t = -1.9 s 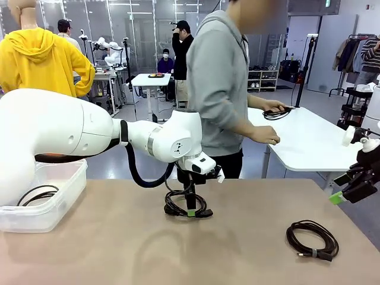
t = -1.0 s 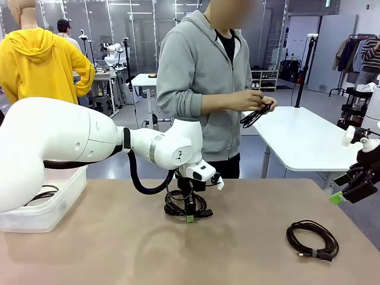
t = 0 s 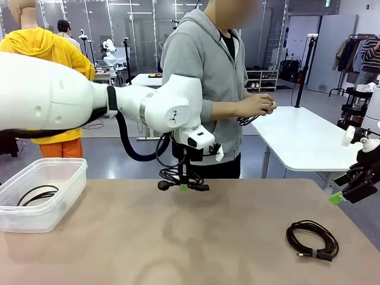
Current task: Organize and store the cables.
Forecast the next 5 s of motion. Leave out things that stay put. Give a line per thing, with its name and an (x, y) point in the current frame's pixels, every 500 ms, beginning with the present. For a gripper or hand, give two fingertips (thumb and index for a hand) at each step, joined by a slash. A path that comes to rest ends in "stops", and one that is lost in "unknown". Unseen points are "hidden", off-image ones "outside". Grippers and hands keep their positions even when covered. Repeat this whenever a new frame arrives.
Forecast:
coiled black cable: (182, 179) (180, 180) (182, 181) (149, 170) (106, 173) (63, 175) (30, 179) (33, 183) (37, 198) stops
tightly coiled black cable: (253, 115) (255, 113) (259, 109) (256, 107) (257, 106) (258, 105) (258, 103) (254, 105) (253, 106) (251, 107) (250, 106)
hand on the left: (269, 101)/(274, 100) (274, 97)/(280, 94) (274, 90)/(280, 87) (272, 88)/(277, 87) (272, 87)/(276, 85) (271, 85)/(276, 83) (271, 83)/(277, 81) (271, 85)/(276, 83) (273, 88)/(278, 86) (271, 89)/(276, 88) (268, 88)/(274, 88)
hand on the right: (271, 103)/(275, 106) (273, 100)/(279, 103) (272, 93)/(278, 95) (270, 90)/(275, 93) (270, 88)/(275, 91) (270, 86)/(275, 89) (270, 85)/(276, 88) (268, 86)/(274, 89) (258, 85)/(269, 90) (255, 84)/(263, 87) (255, 85)/(263, 87)
robot's left gripper: (184, 190)/(184, 187) (182, 190)/(182, 187) (182, 189)/(182, 186) (141, 179)/(143, 175) (64, 187)/(67, 183) (28, 189)/(30, 184) (23, 191)/(25, 186) (27, 195)/(30, 187) (26, 194)/(31, 178) (29, 193)/(32, 174) (29, 193)/(33, 174)

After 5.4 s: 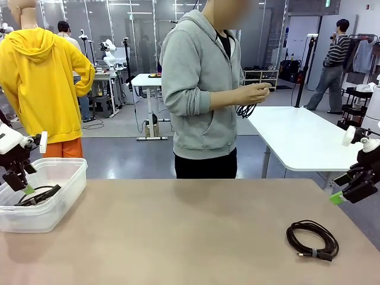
tightly coiled black cable: (248, 105) (246, 106) (248, 109) (258, 115) (267, 122) (265, 130) (251, 139) (237, 154) (226, 188) (223, 204) (224, 205)
hand on the left: (266, 87)/(271, 85) (263, 90)/(268, 91) (263, 95)/(266, 100) (267, 107)/(267, 112) (271, 118)/(269, 125) (264, 124)/(261, 134) (242, 139)/(237, 147) (224, 154)/(218, 162) (216, 181)/(207, 188) (212, 189)/(202, 196) (207, 183)/(200, 190)
hand on the right: (256, 85)/(267, 90) (256, 85)/(264, 88) (257, 89)/(264, 92) (261, 101)/(267, 104) (265, 112)/(271, 117) (265, 124)/(270, 129) (253, 132)/(259, 137) (241, 141)/(240, 147) (240, 154)/(240, 160) (240, 159)/(242, 165) (239, 159)/(241, 164)
robot's left gripper: (29, 193)/(33, 174) (29, 193)/(33, 174) (38, 174)/(34, 157) (48, 190)/(43, 175) stops
robot's right gripper: (337, 184)/(332, 200) (337, 184)/(332, 200) (337, 184)/(332, 200) (337, 184)/(332, 200) (337, 184)/(332, 200) (337, 184)/(332, 200) (316, 211)/(322, 232) (307, 231)/(312, 252) (317, 243)/(319, 264) (317, 245)/(320, 266) (316, 256)/(317, 268)

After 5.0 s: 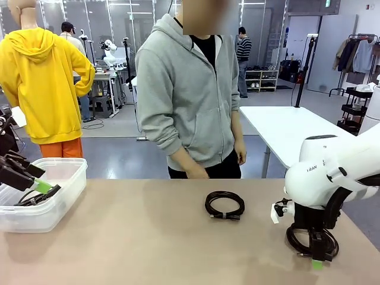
coiled black cable with grey strap: (312, 240) (312, 241) (313, 233) (301, 206) (242, 197) (208, 208) (193, 224) (180, 237) stops
hand on the left: (207, 183)/(200, 190) (196, 182)/(190, 189) (218, 170)/(212, 174) (191, 164)/(188, 168) (153, 164)/(150, 169) (152, 164)/(149, 169) (165, 164)/(162, 169) (178, 165)/(174, 170) (179, 165)/(176, 170) (166, 168)/(162, 173) (157, 169)/(153, 174)
hand on the right: (239, 159)/(241, 164) (250, 160)/(250, 165) (254, 161)/(254, 167) (249, 164)/(250, 170) (208, 163)/(208, 169) (212, 165)/(212, 170) (225, 168)/(225, 173) (239, 170)/(238, 175) (240, 170)/(239, 176) (227, 172)/(228, 177) (220, 173)/(221, 178)
robot's left gripper: (46, 190)/(42, 175) (46, 190)/(42, 175) (46, 190)/(42, 175) (46, 190)/(42, 175) (46, 190)/(42, 175) (46, 190)/(42, 175) (46, 190)/(42, 175) (46, 190)/(42, 174) (73, 188)/(72, 169) (125, 195)/(124, 175) (167, 212)/(166, 194)
robot's right gripper: (316, 256)/(317, 268) (315, 253)/(316, 263) (313, 251)/(313, 254) (303, 214)/(303, 217) (241, 211)/(241, 214) (188, 217)/(189, 221) (181, 246)/(181, 249) (180, 237)/(180, 251) (202, 206)/(202, 221) (274, 189)/(279, 208) (339, 190)/(348, 211)

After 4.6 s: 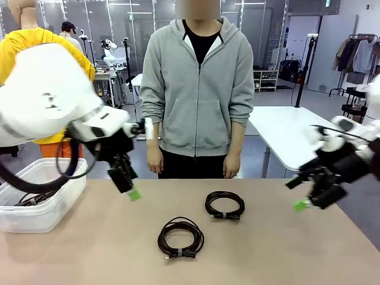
coiled black cable with grey strap: (180, 237) (180, 237) (180, 237) (180, 237) (180, 237) (180, 237) (180, 237) (180, 237) (180, 237) (178, 235) (168, 220)
hand on the left: (163, 169)/(159, 173) (156, 169)/(152, 175) (153, 171)/(150, 177) (154, 172)/(151, 177) (156, 171)/(152, 177) stops
hand on the right: (224, 173)/(226, 178) (219, 173)/(220, 178) (217, 172)/(217, 177) stops
robot's left gripper: (135, 197)/(134, 177) (171, 213)/(170, 197) (176, 221)/(175, 208) (180, 233)/(179, 219) (180, 249)/(181, 232) (181, 254)/(181, 235) (182, 255)/(182, 237) (181, 259)/(181, 242) (181, 256)/(181, 254) (180, 257)/(180, 253) (164, 229)/(164, 226)
robot's right gripper: (287, 189)/(294, 209) (348, 189)/(356, 211) (353, 190)/(361, 211) stops

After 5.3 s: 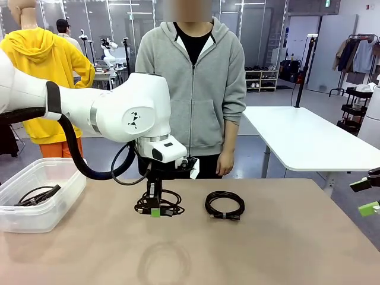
coiled black cable with grey strap: (159, 203) (159, 206) (106, 171) (49, 157) (30, 160) (31, 171) (35, 184) (38, 194) stops
robot's left gripper: (156, 216)/(157, 213) (156, 218)/(157, 215) (104, 183)/(106, 180) (37, 171)/(40, 167) (13, 175)/(15, 172) (26, 190)/(33, 180) (25, 192)/(34, 178) stops

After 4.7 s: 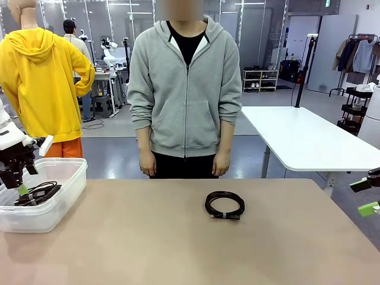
robot's left gripper: (23, 193)/(34, 175) (23, 193)/(34, 175) (16, 196)/(25, 176) (12, 193)/(11, 172) (7, 185)/(5, 165) stops
robot's right gripper: (352, 190)/(360, 212) (352, 190)/(360, 212) (324, 170)/(339, 194) (281, 159)/(300, 178) (266, 157)/(286, 174) (267, 157)/(287, 174) (253, 163)/(268, 180) (241, 191)/(248, 208) (230, 203)/(232, 221) (229, 206)/(231, 223) (227, 206)/(228, 224)

